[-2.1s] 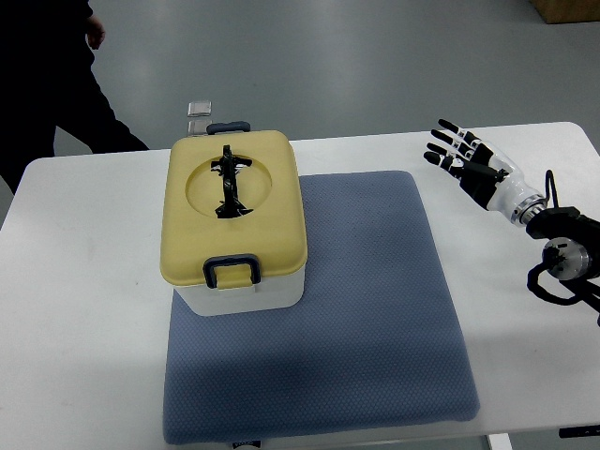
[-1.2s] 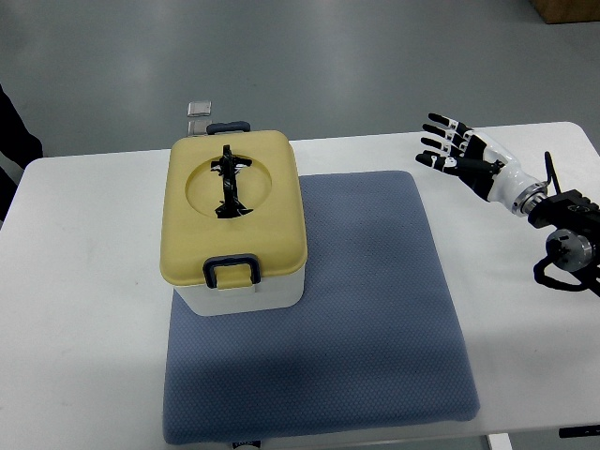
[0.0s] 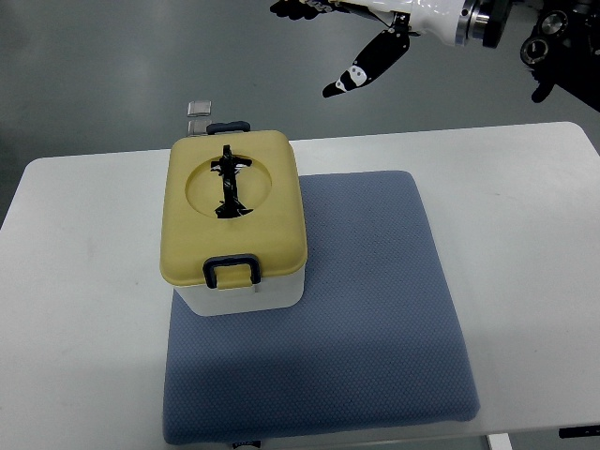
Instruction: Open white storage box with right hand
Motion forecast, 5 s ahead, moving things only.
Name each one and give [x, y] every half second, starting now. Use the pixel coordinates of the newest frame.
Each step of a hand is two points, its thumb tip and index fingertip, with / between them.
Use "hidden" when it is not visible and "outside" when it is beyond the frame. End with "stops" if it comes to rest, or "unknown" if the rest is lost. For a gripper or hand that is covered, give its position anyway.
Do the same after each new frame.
yellow lid with black handle: [233, 204] [233, 204] [233, 204] [233, 204] [233, 204] [233, 204] [233, 204] [237, 204] [241, 202] [206, 192] [229, 120]
white and black robot hand: [324, 94]/[272, 9] [272, 143]/[187, 96] [266, 174]/[186, 148] [255, 182]/[182, 170] [255, 184]/[185, 175] [252, 190]/[189, 182] [250, 190]/[204, 187] [249, 179]/[224, 186] [239, 171]/[219, 178] [215, 141]/[191, 146] [255, 68]/[229, 67]

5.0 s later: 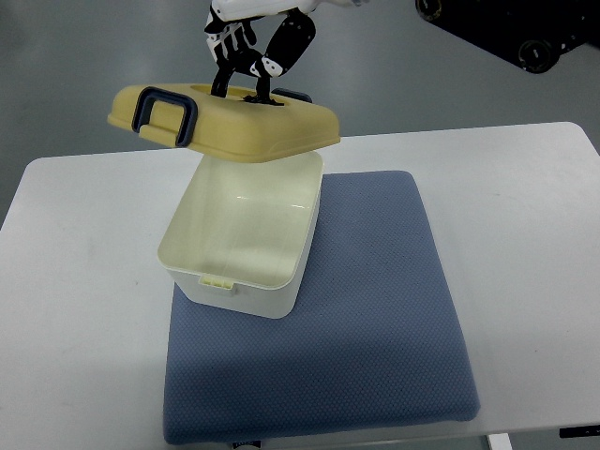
yellow lid with black handle: [228, 120] [344, 82] [431, 114] [463, 144] [458, 171] [443, 190] [413, 200] [401, 207] [389, 228] [379, 247] [376, 250]
white and black robot hand: [254, 68]/[228, 67] [373, 33]/[349, 30] [454, 72]/[431, 70] [482, 104]/[460, 103] [476, 133]/[455, 132] [458, 154]/[437, 154] [423, 162]/[402, 163] [399, 176]/[376, 177] [392, 207]/[372, 211] [391, 235]/[364, 232] [408, 235]/[351, 193]

